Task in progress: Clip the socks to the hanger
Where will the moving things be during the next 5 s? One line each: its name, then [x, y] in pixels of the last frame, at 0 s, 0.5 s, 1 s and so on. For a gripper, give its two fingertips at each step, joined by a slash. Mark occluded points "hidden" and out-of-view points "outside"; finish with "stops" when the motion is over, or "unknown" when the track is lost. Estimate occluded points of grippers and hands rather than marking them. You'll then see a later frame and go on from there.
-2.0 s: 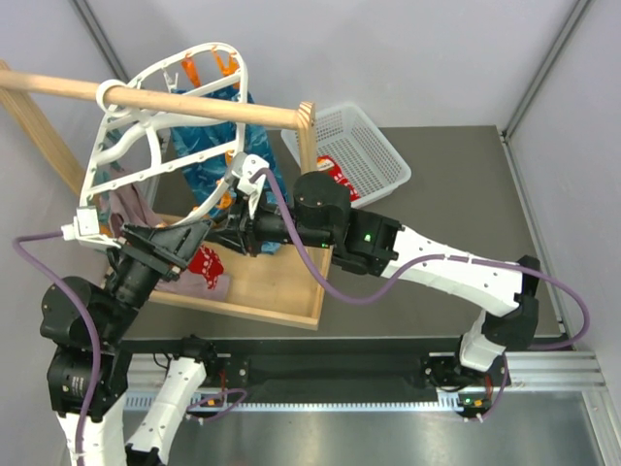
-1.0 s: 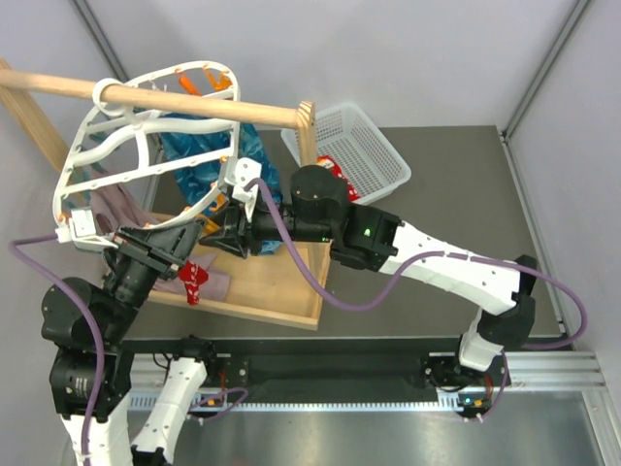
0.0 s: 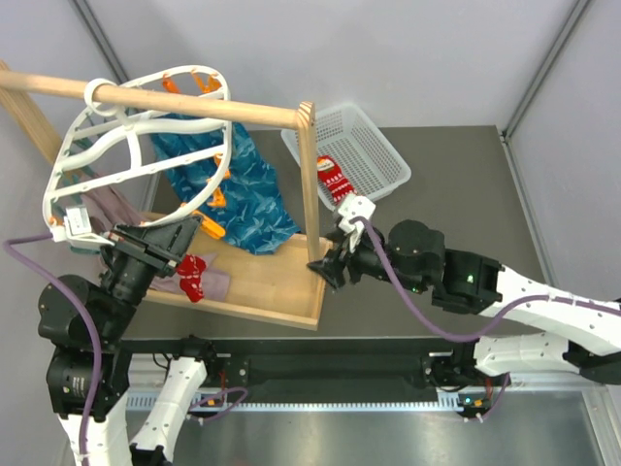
red Christmas sock: [336, 181] [336, 181] [335, 181] [336, 178] [348, 167] [350, 178] [351, 177] [351, 176] [357, 174] [370, 188] [366, 289]
robot's right gripper: [309, 260]/[325, 235] [357, 176]/[384, 171] [330, 172]/[351, 167] [334, 187]/[335, 186] [352, 148]/[352, 148] [342, 175]/[368, 167] [338, 172]/[354, 168] [345, 168]/[346, 168] [356, 156]/[356, 156] [377, 168]/[377, 168] [357, 271]/[357, 271]

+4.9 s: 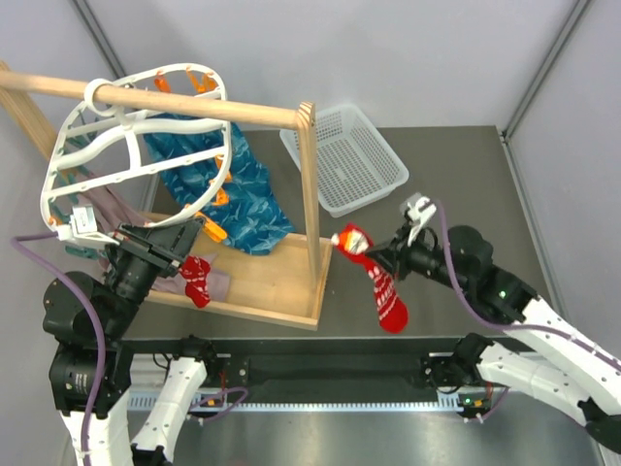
white clip hanger: [137, 150] [137, 152] [137, 151] [137, 151] [137, 151] [137, 151] [137, 151] [139, 151] [136, 161] [129, 173] [128, 174]
red Christmas sock: [189, 271] [186, 275] [189, 272] [187, 274] [189, 273] [189, 273] [188, 272] [191, 265] [169, 250] [157, 260] [164, 265]
red Christmas sock: [377, 277] [321, 337] [282, 296] [270, 288] [264, 280] [260, 274] [252, 270] [249, 267] [244, 265] [192, 266] [196, 259]
robot's left gripper: [200, 220]/[202, 218] [199, 222]/[201, 220] [200, 222]/[201, 220] [199, 222]/[201, 220] [200, 222]/[202, 220] [201, 222]/[202, 220] [200, 223]/[202, 220] [199, 226]/[203, 221] [198, 236]/[208, 226] [188, 261]/[209, 259] [189, 282]/[216, 286]
robot's right gripper: [365, 250]/[365, 250] [305, 318]/[305, 318] [264, 282]/[264, 282] [258, 273]/[258, 273] [256, 265]/[256, 265] [253, 257]/[253, 257] [243, 255]/[243, 255] [241, 253]/[241, 253] [235, 246]/[236, 244] [253, 265]/[259, 255] [287, 278]/[295, 265]

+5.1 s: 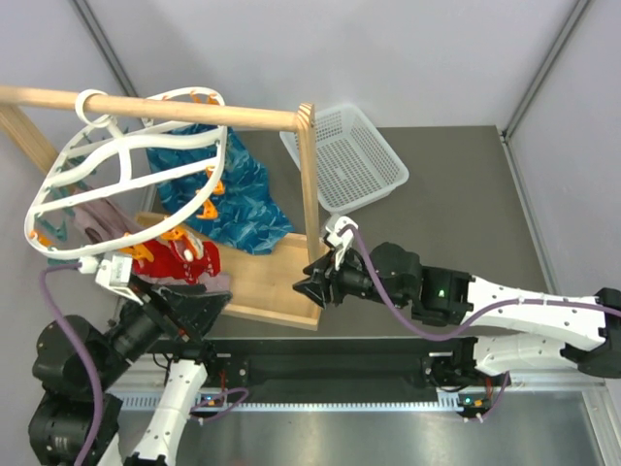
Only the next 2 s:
white clip hanger: [128, 174] [140, 153] [144, 148] [139, 158] [137, 160]
red Christmas sock: [165, 266] [191, 244] [211, 223] [218, 216] [210, 231]
red Christmas sock: [197, 257] [216, 234] [234, 211] [245, 220] [243, 237]
blue patterned cloth: [219, 190] [214, 180] [205, 172] [197, 173] [201, 179]
robot's left gripper: [206, 285]/[229, 292] [245, 296]/[261, 298] [233, 289]/[262, 284] [251, 275]/[272, 263] [274, 278]/[293, 277]
robot's right gripper: [294, 283]/[303, 270] [328, 305]/[338, 295] [331, 299]/[345, 289] [333, 288]/[354, 272] [348, 295]/[375, 286]

